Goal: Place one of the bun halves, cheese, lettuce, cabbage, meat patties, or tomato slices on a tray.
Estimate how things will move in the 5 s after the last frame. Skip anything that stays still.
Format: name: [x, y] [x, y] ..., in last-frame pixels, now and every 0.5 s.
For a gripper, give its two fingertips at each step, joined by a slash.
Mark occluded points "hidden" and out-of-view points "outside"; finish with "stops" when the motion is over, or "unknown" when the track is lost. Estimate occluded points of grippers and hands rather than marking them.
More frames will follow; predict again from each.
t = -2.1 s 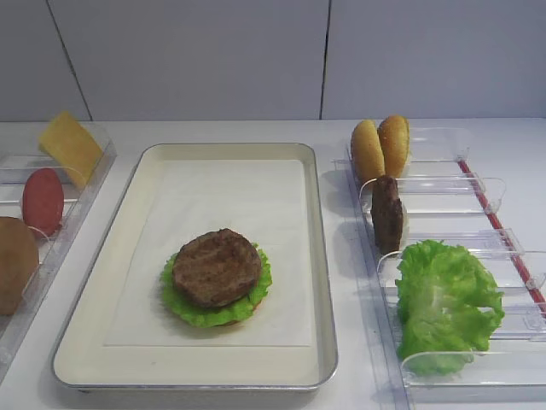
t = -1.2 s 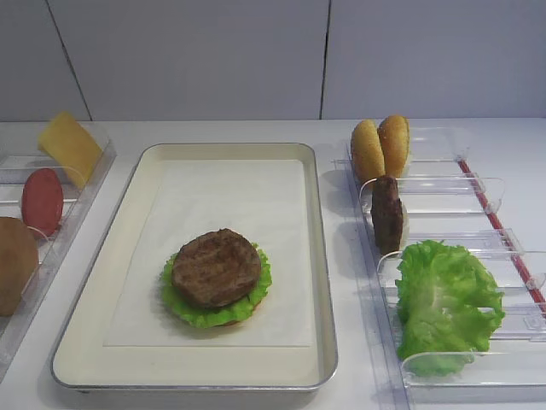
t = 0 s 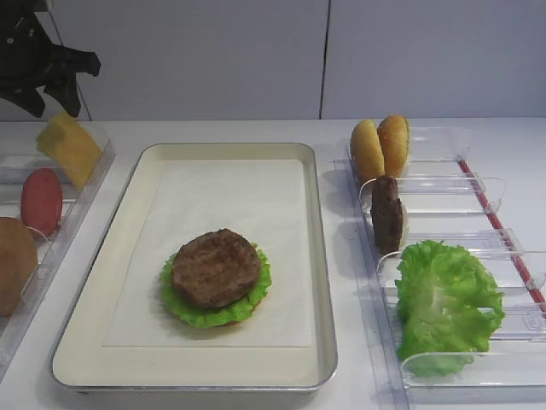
yellow cheese slice: [70, 149] [70, 149] [70, 149] [70, 150] [70, 146] [68, 129] [91, 133] [132, 160] [180, 197] [198, 220] [215, 243]
black robot gripper: [75, 116]/[39, 116] [75, 114]/[39, 114] [76, 122]/[41, 122] [72, 135]/[53, 134] [62, 135]/[57, 132] [57, 117]/[53, 115] [80, 116]/[75, 118] [121, 135]/[115, 143] [165, 174]/[160, 183] [180, 199]/[175, 208] [195, 225]/[190, 234]

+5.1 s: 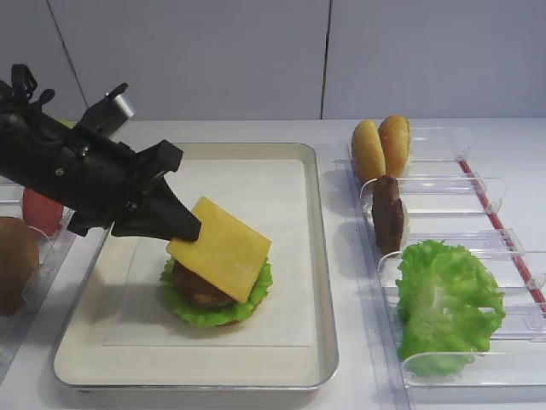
yellow cheese slice: [219, 249] [218, 255] [216, 261] stops
black robot gripper: [199, 231]/[194, 240] [195, 240]/[190, 249] [193, 248]/[185, 257] [197, 249]/[177, 261] [192, 248]/[166, 261] [179, 245]/[151, 256] [141, 198]/[111, 204] [51, 184]/[35, 188] outside outside outside

